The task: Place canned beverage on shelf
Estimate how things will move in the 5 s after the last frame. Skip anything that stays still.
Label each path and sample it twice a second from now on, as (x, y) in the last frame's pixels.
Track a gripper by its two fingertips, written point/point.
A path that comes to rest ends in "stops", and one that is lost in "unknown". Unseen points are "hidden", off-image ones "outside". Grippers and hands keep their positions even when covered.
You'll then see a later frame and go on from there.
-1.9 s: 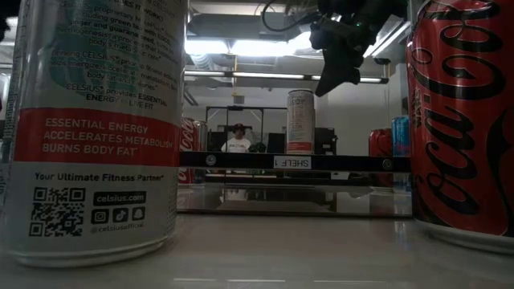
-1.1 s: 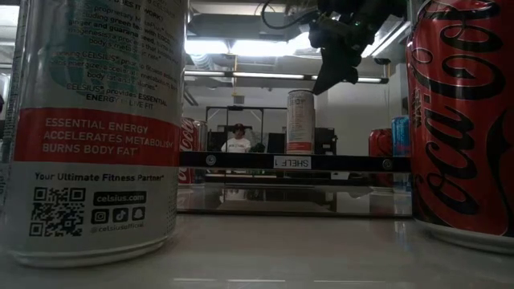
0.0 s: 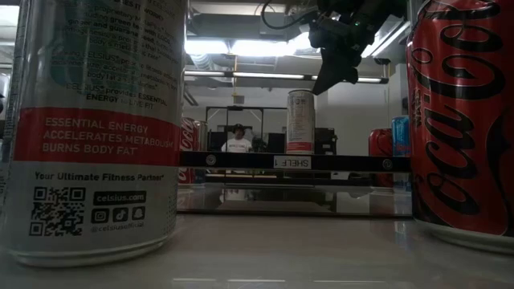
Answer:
red Coca-Cola can with white lettering: (181, 152) (181, 152) (181, 152) (181, 152) (181, 152) (181, 152) (181, 152) (182, 152) (186, 151) (191, 151) (193, 151)
left gripper: (68, 100)/(88, 100) (76, 102)/(105, 102) (86, 107)/(120, 107) (96, 115)/(134, 115) (107, 124)/(146, 124) (115, 131)/(155, 131) (122, 137)/(162, 137) (133, 140)/(169, 140) stops

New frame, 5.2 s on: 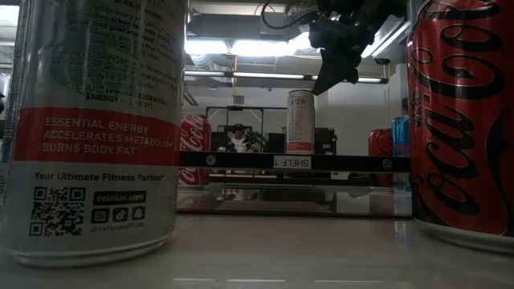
left gripper: (137, 140)/(169, 140) (137, 136)/(169, 136) (141, 132)/(173, 132) (141, 132)/(173, 132) (141, 132)/(173, 132) (139, 130)/(171, 130) (137, 128)/(169, 128) (135, 128)/(167, 128) (133, 128)/(165, 128) (130, 127)/(162, 127) (119, 122)/(154, 122)

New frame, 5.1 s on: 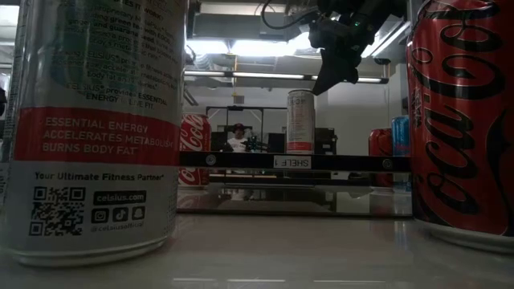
left gripper: (116, 120)/(153, 120) (108, 116)/(145, 116) (108, 115)/(145, 115) (108, 113)/(145, 113) (110, 112)/(146, 112) (112, 112)/(149, 112) (117, 117)/(155, 117) (121, 121)/(162, 121) (122, 121)/(163, 121) (112, 115)/(156, 115) (108, 112)/(153, 112)

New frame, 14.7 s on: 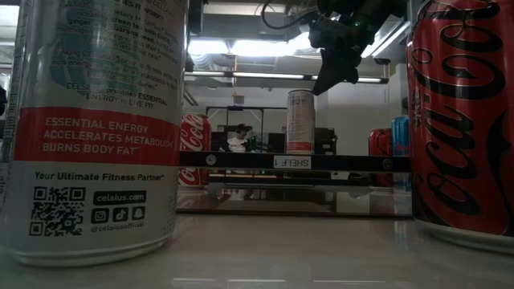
left gripper: (100, 112)/(161, 112) (100, 108)/(161, 108) (103, 106)/(161, 106) (104, 104)/(161, 104) (116, 99)/(167, 99) (121, 96)/(169, 96) stops

